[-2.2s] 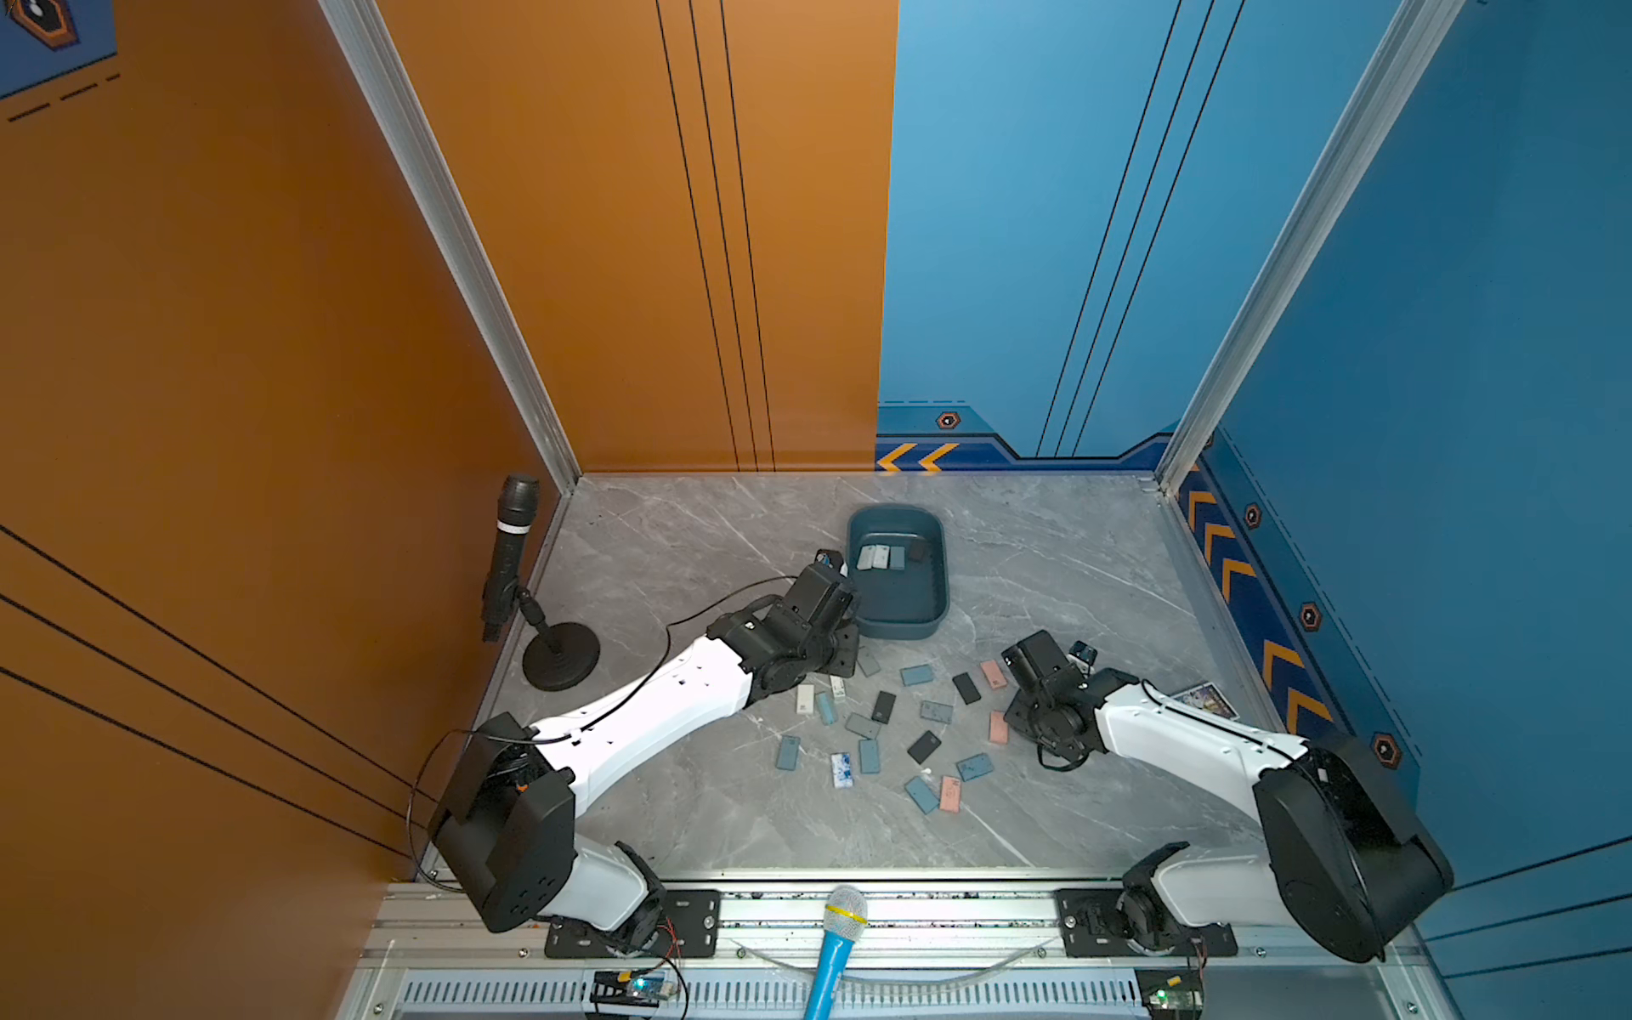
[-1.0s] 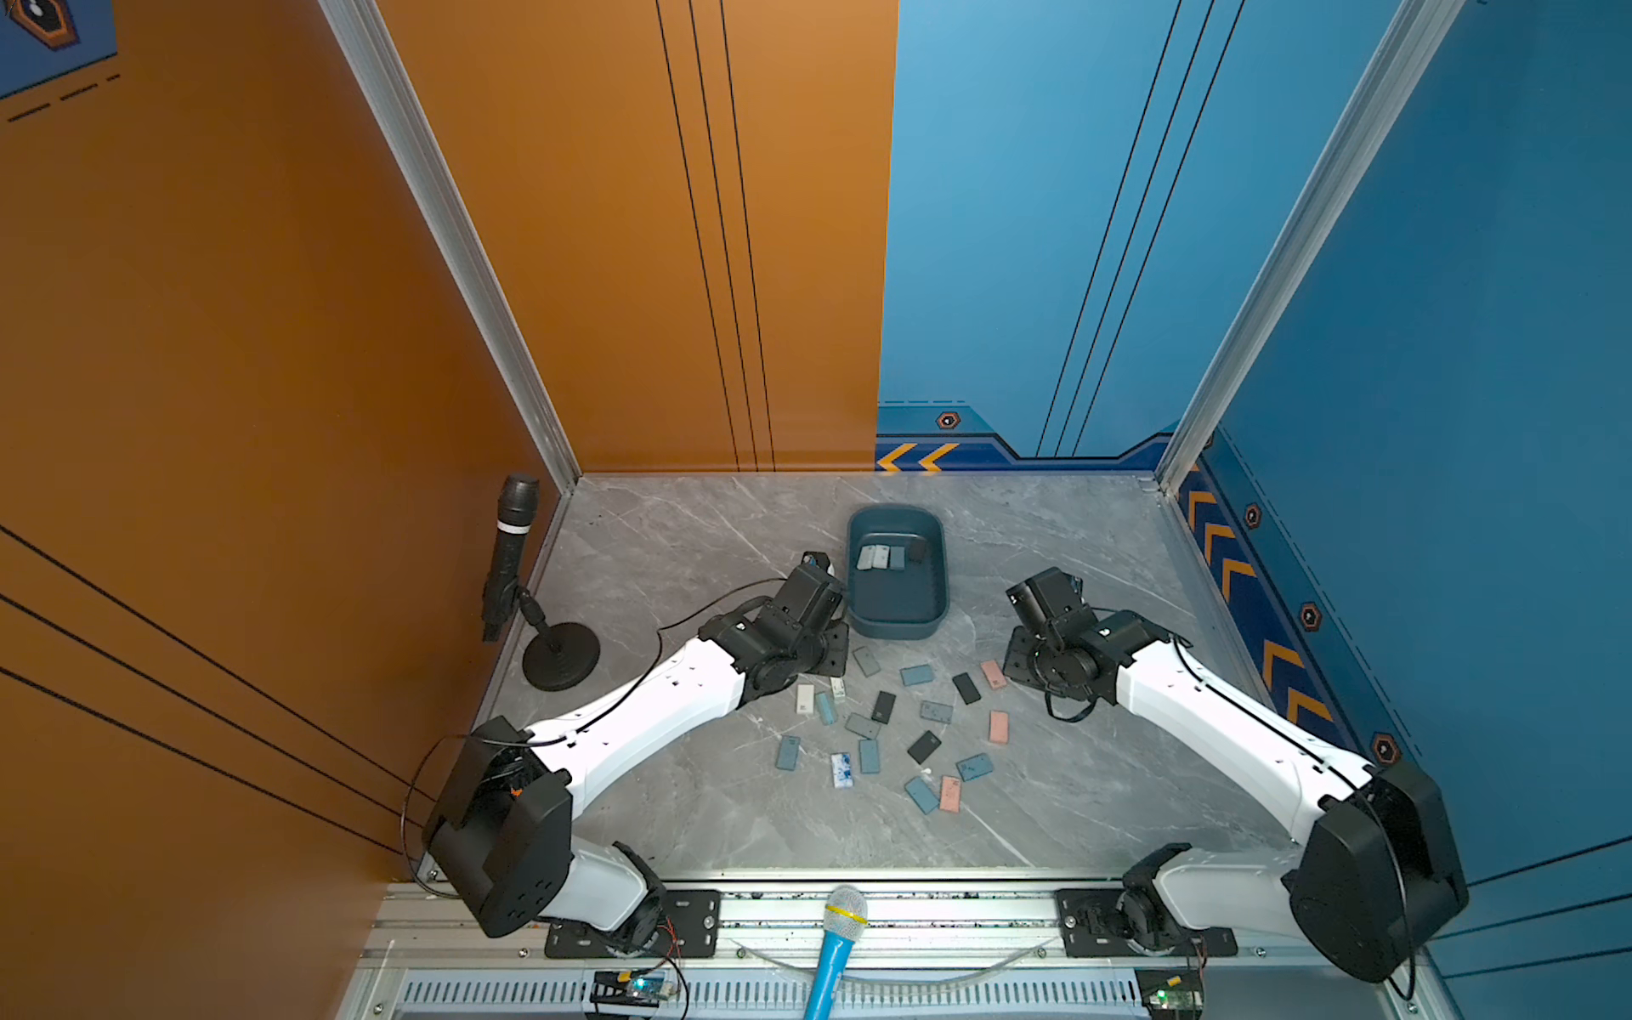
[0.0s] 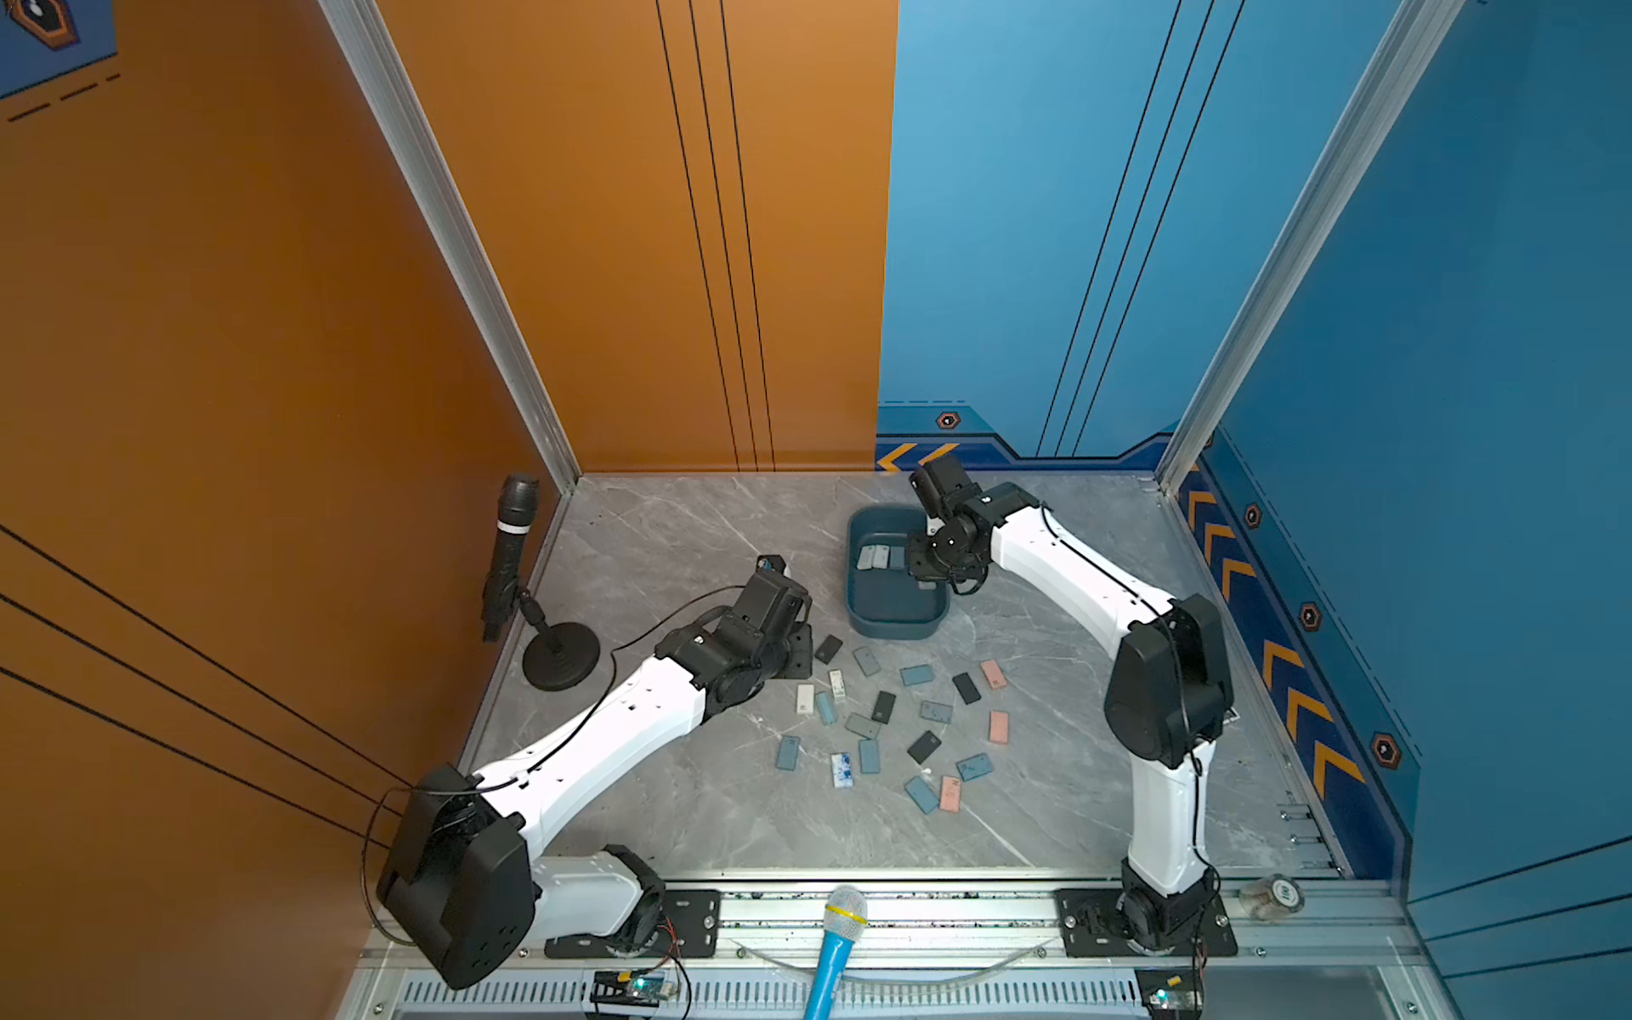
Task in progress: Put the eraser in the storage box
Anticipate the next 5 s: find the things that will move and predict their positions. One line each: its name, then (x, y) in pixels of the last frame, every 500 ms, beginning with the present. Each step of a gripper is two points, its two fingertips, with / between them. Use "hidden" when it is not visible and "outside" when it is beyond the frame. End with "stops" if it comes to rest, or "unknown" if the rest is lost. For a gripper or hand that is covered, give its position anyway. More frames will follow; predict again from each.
robot's left gripper: (782, 643)/(805, 643) (755, 659)/(779, 658) (743, 675)/(768, 672) (740, 681)/(765, 677) (737, 683)/(763, 679) (739, 697)/(765, 693) (746, 717)/(773, 715) (758, 729)/(786, 728) (770, 735)/(806, 736) (772, 752)/(810, 756) (770, 756)/(805, 757)
robot's right gripper: (919, 570)/(934, 571) (875, 576)/(888, 576) (862, 588)/(876, 588) (857, 587)/(878, 589) (854, 587)/(879, 589) (850, 566)/(877, 568) (851, 587)/(880, 585) (895, 615)/(925, 613) (951, 650)/(981, 652) (969, 660)/(998, 665) (972, 663)/(1001, 668)

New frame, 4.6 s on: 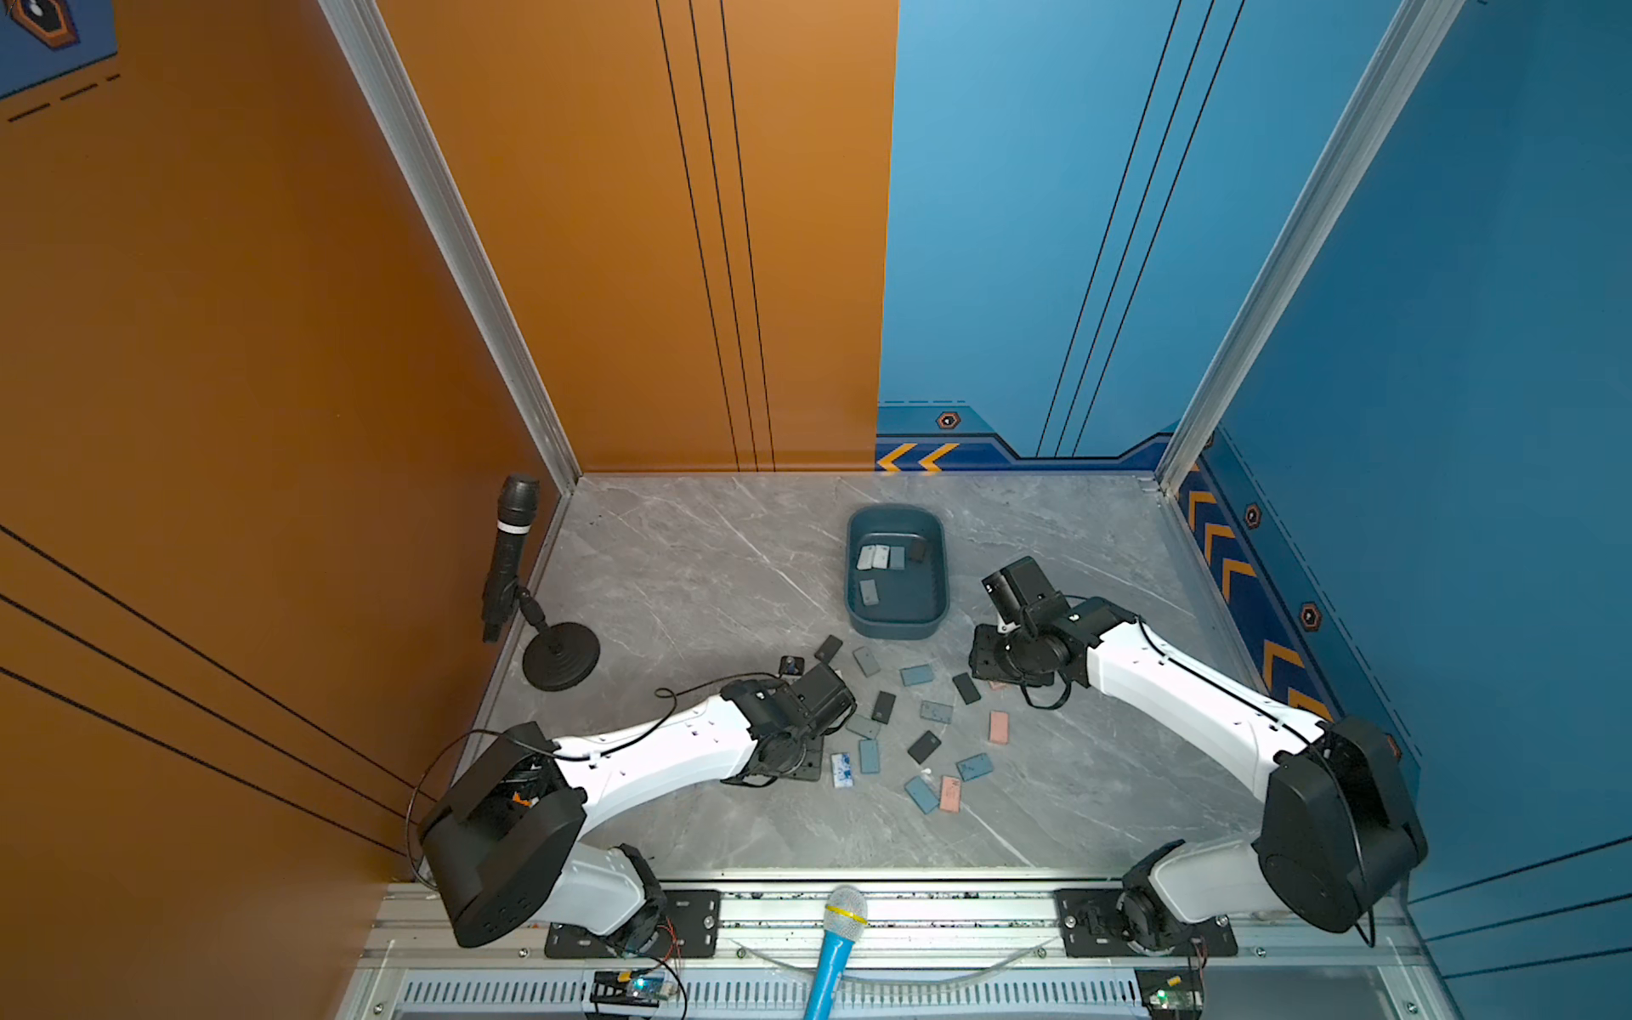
robot's left gripper: (771, 755)/(808, 759) (768, 758)/(803, 758) (775, 754)/(799, 755) (780, 754)/(794, 754) (781, 756)/(793, 757) (796, 716)/(807, 716) (855, 607)/(866, 607) (889, 575)/(901, 575) (890, 576)/(911, 575) (892, 581)/(914, 579) (915, 604)/(940, 606)
robot's right gripper: (971, 661)/(1001, 665) (972, 662)/(1001, 668) (971, 662)/(1000, 669) (970, 659)/(998, 666) (971, 659)/(999, 666) (975, 655)/(1003, 662) (983, 652)/(1010, 661) (998, 646)/(1025, 656) (1011, 652)/(1038, 664) (1009, 651)/(1036, 663) (1003, 665)/(1033, 676)

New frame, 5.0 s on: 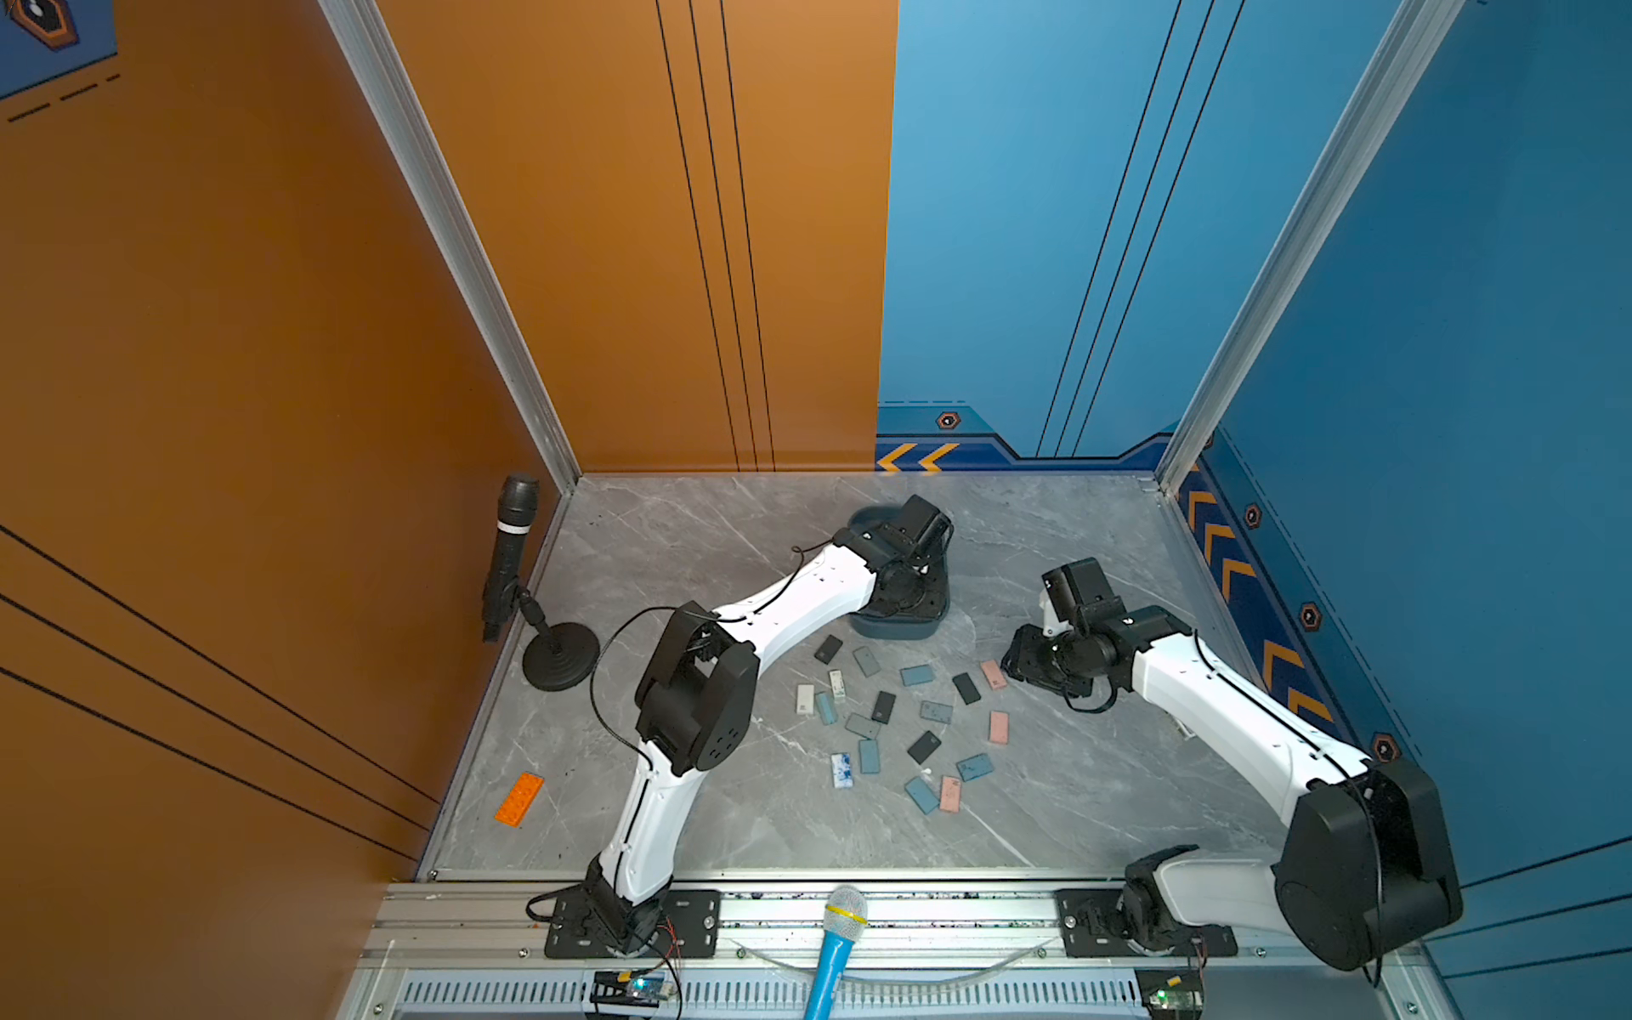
pink eraser: (992, 673) (992, 673) hidden (992, 673) (991, 670) (990, 666) hidden hidden hidden (896, 582) (909, 586)
robot's left gripper: (915, 604)/(940, 606) (888, 655)/(914, 661) (851, 667)/(878, 673) (837, 672)/(865, 678) (836, 673)/(864, 679) (824, 680)/(853, 684) (810, 676)/(838, 679) (799, 677)/(827, 678) (786, 681)/(814, 681) stops
robot's right gripper: (1003, 665)/(1033, 676) (995, 680)/(1032, 689) (985, 682)/(1026, 688) (981, 672)/(1013, 676) (984, 675)/(1010, 678) (988, 669)/(1001, 671) (967, 637)/(978, 638) (924, 571)/(936, 572) (881, 559)/(893, 559) (888, 579)/(898, 579) (903, 579)/(915, 580)

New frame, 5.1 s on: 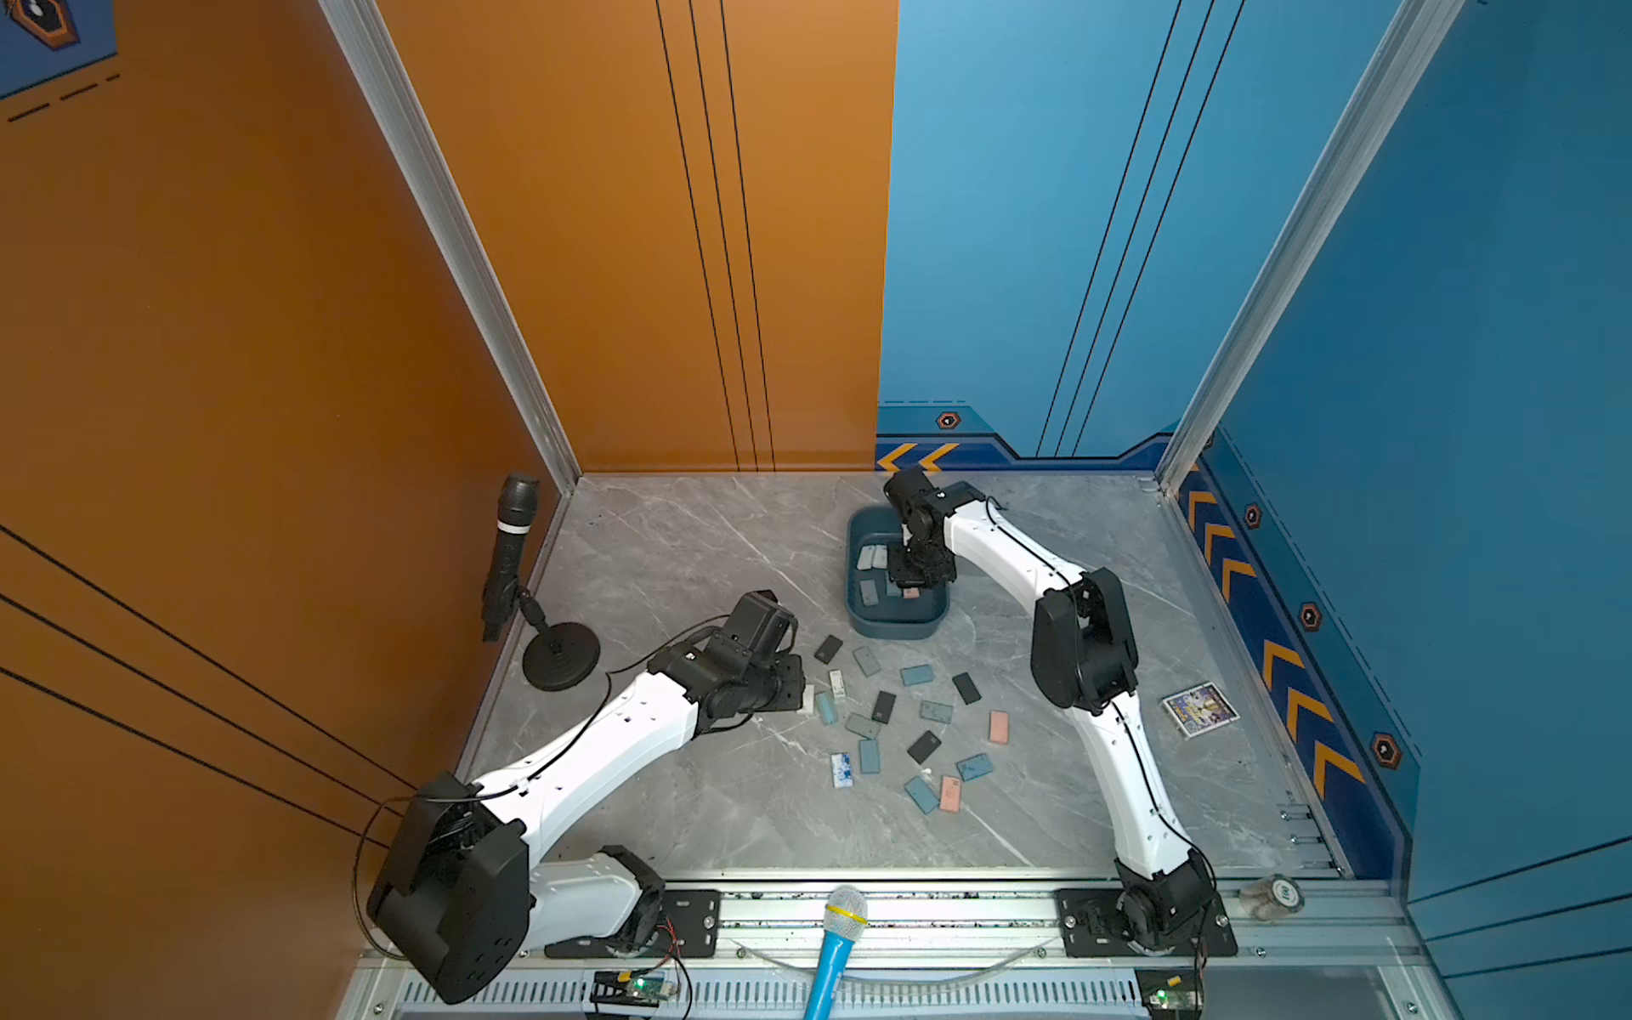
robot's left gripper: (777, 686)/(804, 684) (779, 683)/(805, 682) (776, 684)/(808, 681) (782, 708)/(814, 707) (791, 727)/(821, 728) (793, 708)/(821, 709) (798, 704)/(811, 705) (795, 702)/(808, 702) (811, 664)/(824, 665) (865, 609)/(879, 611) (909, 594)/(921, 597)
robot's right gripper: (903, 584)/(917, 584) (898, 583)/(921, 583) (900, 544)/(927, 544) (945, 576)/(975, 576) (996, 604)/(1028, 607) (1015, 602)/(1046, 608) (1015, 606)/(1046, 612) (1012, 615)/(1043, 623) (997, 624)/(1026, 631) (988, 641)/(1016, 649) (998, 657)/(1026, 666)

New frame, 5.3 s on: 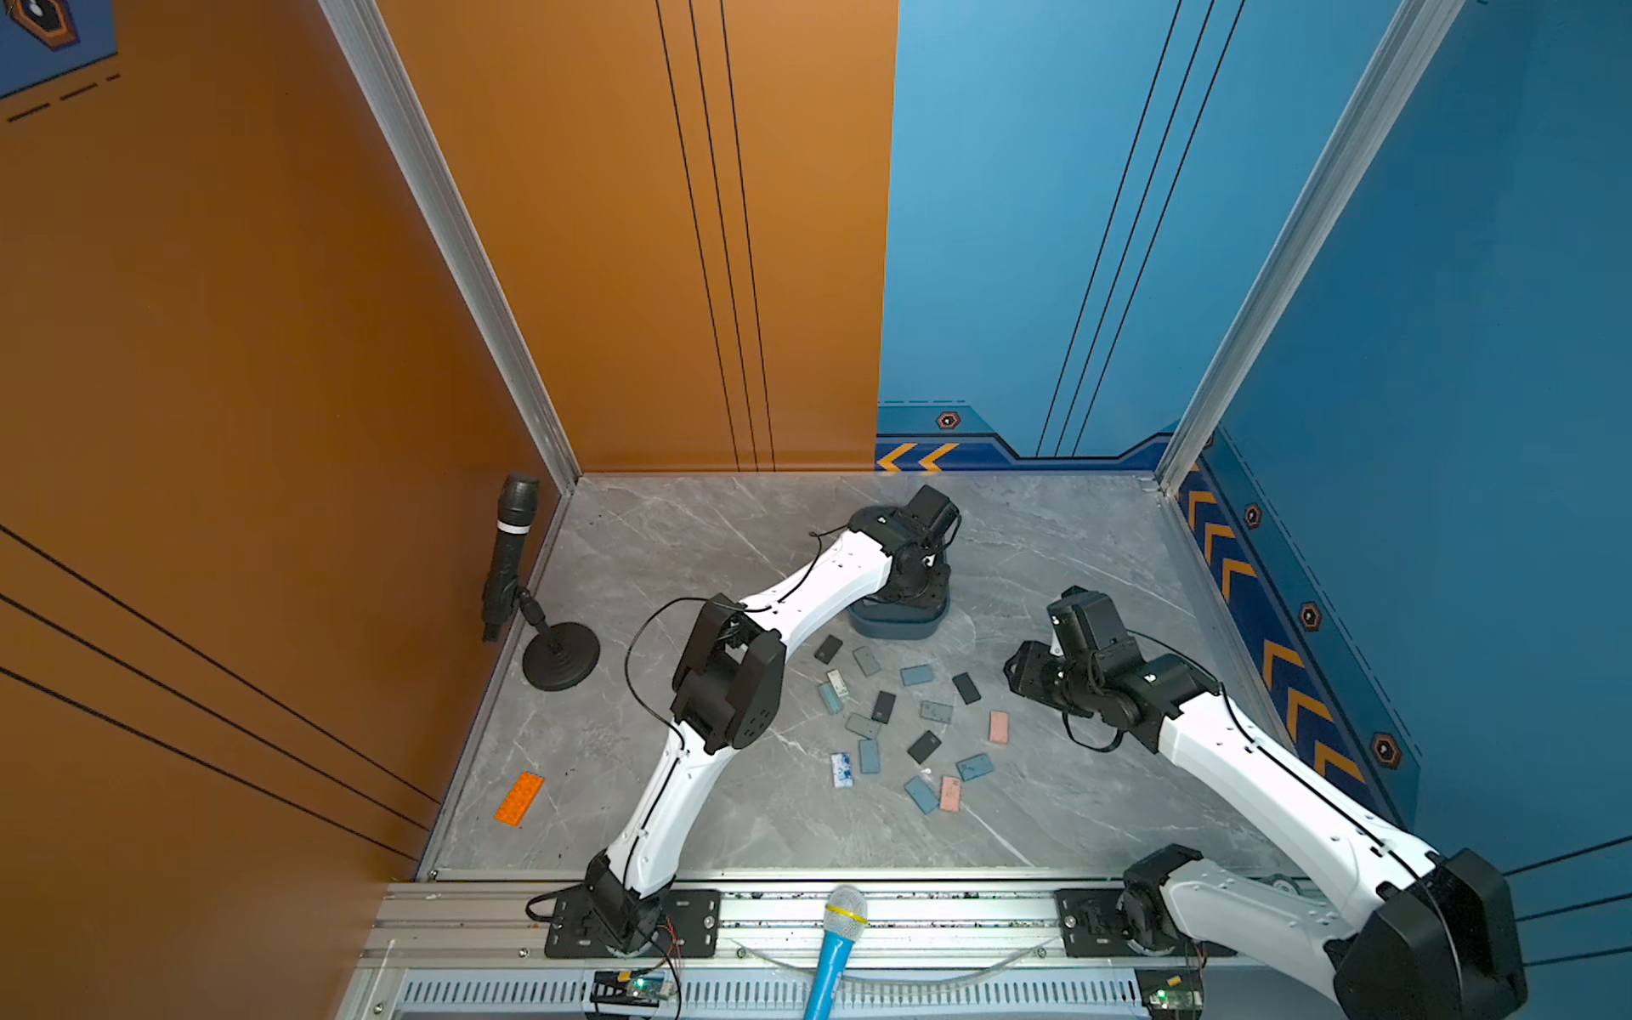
robot's left gripper: (918, 596)/(929, 599) (911, 598)/(932, 601) (904, 588)/(932, 592) (882, 575)/(912, 582) (830, 608)/(861, 616) (790, 641)/(820, 645) (779, 668)/(809, 670) (777, 673)/(807, 675) (775, 672)/(804, 673) stops
robot's right gripper: (1006, 668)/(1034, 678) (1013, 666)/(1040, 678) (1005, 661)/(1032, 673) (985, 674)/(1014, 682) (972, 695)/(1003, 700) (960, 718)/(992, 722) (960, 726)/(1000, 731) (984, 718)/(1025, 724) (984, 719)/(1023, 724) (981, 719)/(1008, 723) (985, 717)/(997, 720)

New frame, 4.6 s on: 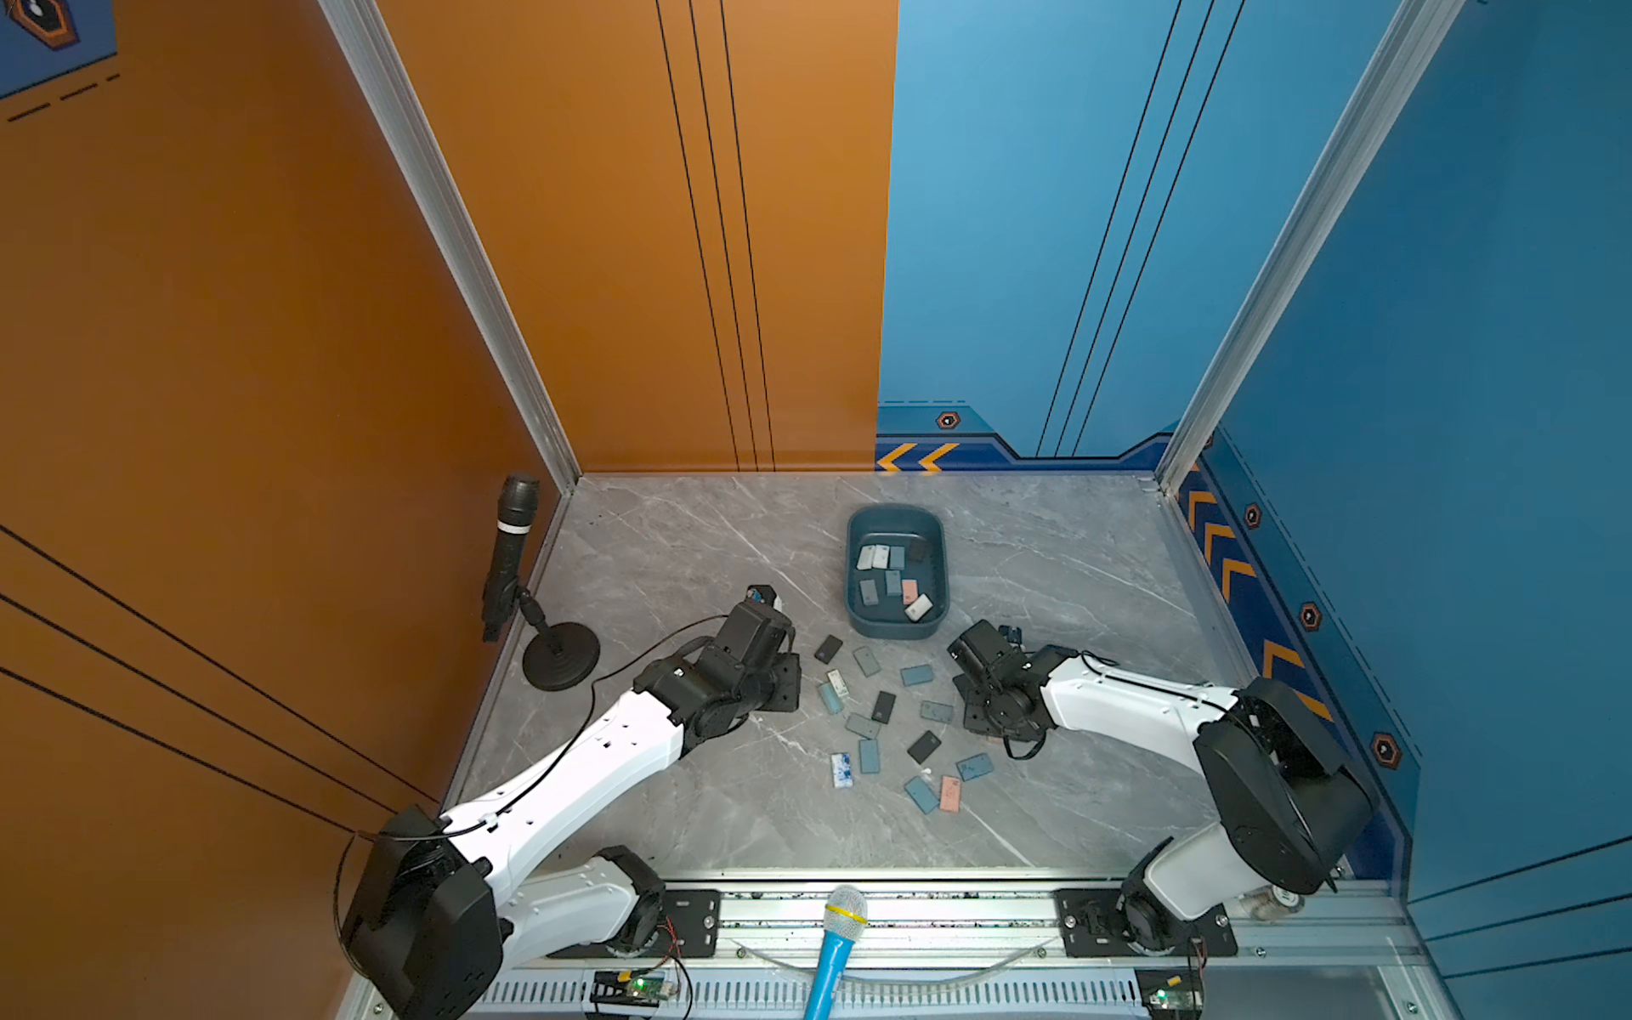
pink eraser: hidden hidden hidden (959, 609) (924, 601) (887, 592) stops
robot's left gripper: (770, 673)/(799, 674) (765, 673)/(794, 673) (765, 673)/(794, 673) (764, 678)/(792, 678) (756, 683)/(784, 681) (752, 679)/(781, 677) (750, 676)/(781, 673) (763, 689)/(795, 688) (792, 707)/(827, 708) (803, 714)/(841, 716) (812, 701)/(852, 702)
robot's right gripper: (981, 718)/(1005, 722) (985, 718)/(997, 720) (991, 702)/(1003, 704) (954, 599)/(965, 601) (896, 569)/(906, 570) (876, 581)/(891, 582) (869, 577)/(896, 579) (890, 561)/(925, 561) (939, 610)/(979, 611) (975, 628)/(1016, 635) (1000, 639)/(1041, 649)

